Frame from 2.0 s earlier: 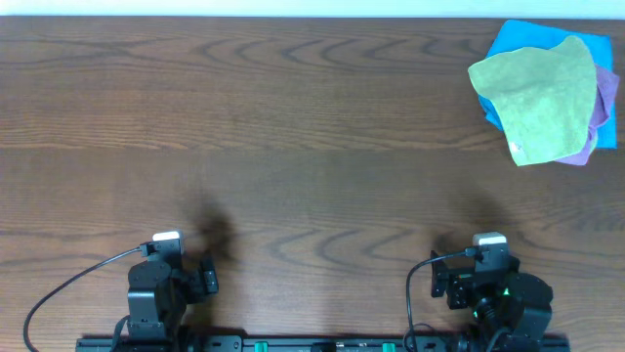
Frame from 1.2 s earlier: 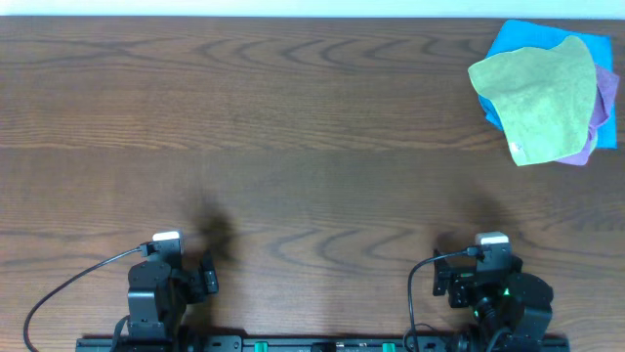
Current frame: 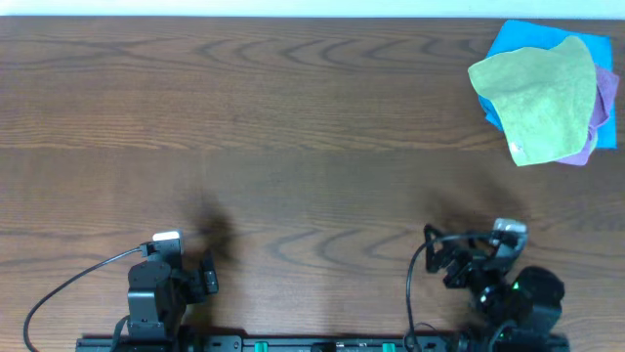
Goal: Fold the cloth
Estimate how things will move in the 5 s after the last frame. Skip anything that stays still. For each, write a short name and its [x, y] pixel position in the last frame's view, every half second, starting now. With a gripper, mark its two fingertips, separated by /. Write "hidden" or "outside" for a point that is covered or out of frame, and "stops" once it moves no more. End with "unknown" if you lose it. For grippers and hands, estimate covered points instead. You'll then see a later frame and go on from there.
light green cloth: [541, 98] [541, 98] [541, 98] [541, 98] [541, 98] [540, 97] [537, 94] [533, 93] [532, 102] [537, 128] [538, 137]
purple cloth: [557, 125] [557, 125] [557, 125] [557, 125] [557, 125] [555, 123] [551, 119] [545, 117] [542, 131] [543, 175] [543, 190]
robot's right gripper: [427, 226]/[465, 231] [505, 171]/[543, 204] [512, 146]/[536, 174] [537, 145]/[556, 177] [528, 143]/[547, 171] [530, 142]/[550, 169] [523, 117]/[539, 134] [521, 125]/[521, 125] [556, 133]/[556, 133] [561, 136]/[588, 172] [568, 171]/[600, 209]

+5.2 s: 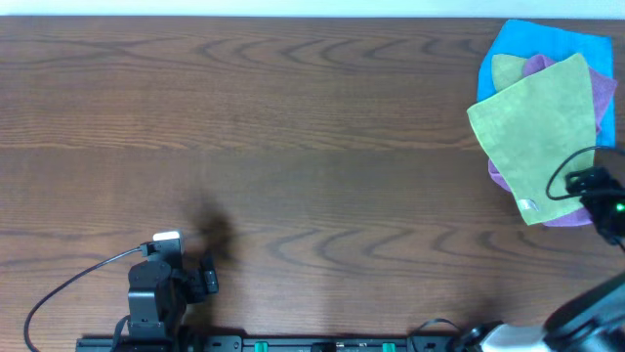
light green cloth: [538, 137] [538, 135] [538, 136] [538, 137] [538, 137] [538, 137] [538, 137] [538, 137] [539, 137] [557, 133] [525, 115]
robot's right gripper: [565, 176]/[590, 209] [546, 178]/[558, 191] [554, 184]/[559, 190] [581, 161]/[597, 176] [563, 174]/[585, 194] [570, 183]/[570, 183] [558, 170]/[591, 189] [572, 160]/[608, 173] [577, 173]/[580, 175] [592, 165]/[592, 165] [569, 71]/[569, 71]

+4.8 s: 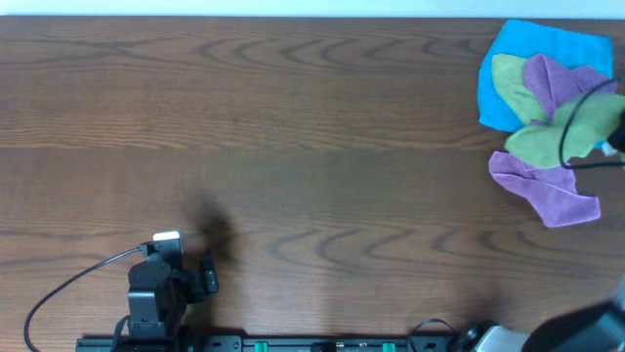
light green cloth: [574, 130] [450, 93] [403, 115] [377, 121] [411, 179] [365, 174] [357, 142] [354, 127] stops
robot's left gripper: [161, 257]/[208, 253] [161, 257]/[208, 253] [161, 257]/[208, 253] [161, 257]/[208, 253] [161, 257]/[208, 253] [161, 257]/[208, 253] [161, 257]/[208, 253] [161, 257]/[208, 253] [161, 257]/[208, 253] [169, 241]/[214, 236] [196, 219]/[223, 205]
robot's right gripper: [623, 106]/[623, 106] [469, 45]/[469, 45] [430, 120]/[430, 120] [401, 70]/[401, 70] [415, 158]/[415, 158] [390, 163]/[390, 163] [376, 106]/[377, 106] [353, 118]/[398, 128] [347, 153]/[392, 145] [344, 163]/[387, 151] [366, 140]/[411, 137]

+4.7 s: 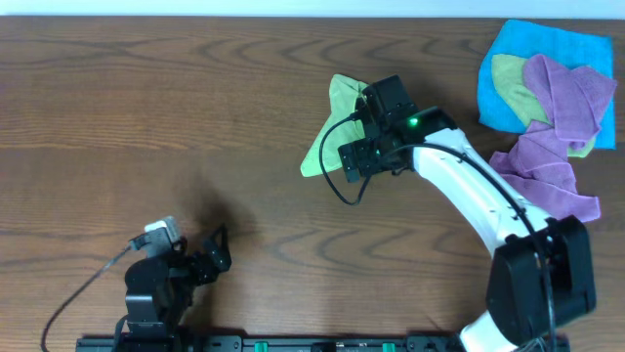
light green cloth: [355, 125] [355, 125] [355, 125] [355, 125] [355, 125] [355, 125] [355, 125] [353, 125] [348, 125] [343, 124] [339, 124]
robot's left gripper: [186, 238]/[223, 226] [215, 221]/[241, 207] [264, 177]/[304, 173] [327, 160]/[364, 160] [356, 157]/[393, 151] [357, 137]/[394, 127] [361, 135]/[378, 129] [358, 125]/[366, 122] [359, 122]/[360, 122] [326, 93]/[327, 93] [245, 93]/[290, 89]
robot's right gripper: [344, 165]/[387, 154] [378, 135]/[423, 136] [391, 126]/[435, 136] [450, 111]/[490, 134] [451, 111]/[493, 131] [463, 111]/[506, 129] [477, 111]/[520, 130] [477, 111]/[520, 130] [477, 111]/[520, 130] [460, 110]/[503, 126] [424, 113]/[468, 122]

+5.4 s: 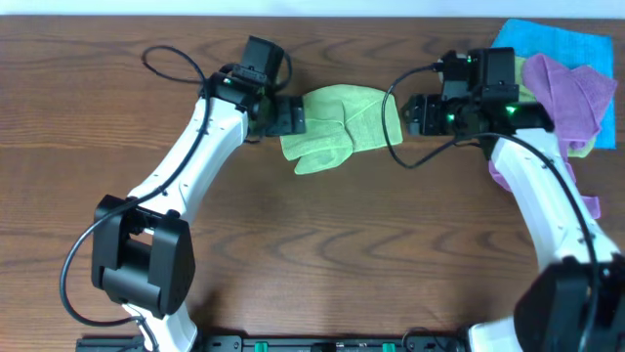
light green cloth: [339, 125] [339, 125] [339, 125] [340, 124] [346, 131] [353, 140] [360, 149] stops
robot's left gripper: [263, 128]/[306, 123] [297, 163]/[337, 152] [298, 167]/[336, 156] [282, 153]/[318, 137] [249, 140]/[286, 126] [234, 154]/[273, 146] [280, 107]/[321, 99] [314, 127]/[349, 116] [318, 135]/[353, 123] [304, 125]/[342, 118] [289, 104]/[327, 100]
robot's right gripper: [405, 111]/[430, 111] [379, 135]/[381, 135] [379, 130]/[387, 129] [377, 140]/[384, 139] [399, 169]/[401, 168] [417, 191]/[418, 191] [400, 179]/[400, 179] [400, 175]/[401, 174] [402, 178]/[403, 177] [414, 179]/[415, 179] [414, 173]/[416, 172]

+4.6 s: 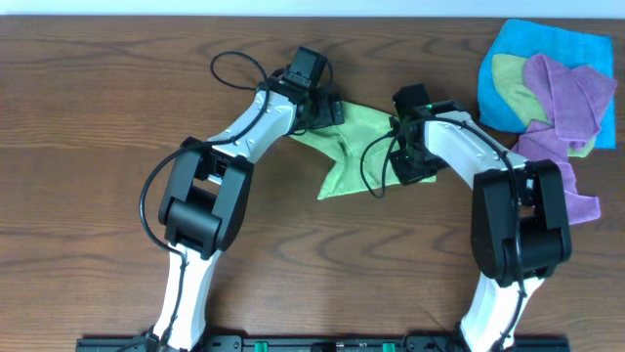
light green cloth: [362, 149] [360, 148] [358, 147] [357, 147] [357, 147] [352, 143] [347, 144] [338, 157] stops
robot's left gripper: [301, 120]/[338, 113] [284, 100]/[323, 99] [262, 101]/[301, 99] [269, 119]/[311, 116] [170, 119]/[218, 107] [155, 119]/[206, 108] [155, 117]/[206, 106] [155, 116]/[207, 106] [155, 109]/[207, 100] [155, 100]/[207, 92] [145, 101]/[197, 91]
robot's right gripper: [414, 176]/[416, 176] [414, 173]/[417, 172] [416, 172]/[419, 171] [362, 153]/[387, 149] [342, 156]/[360, 172] [341, 144]/[354, 166] [322, 153]/[339, 180] [309, 158]/[333, 188] [317, 150]/[341, 180] [328, 144]/[348, 178] [344, 148]/[352, 162]

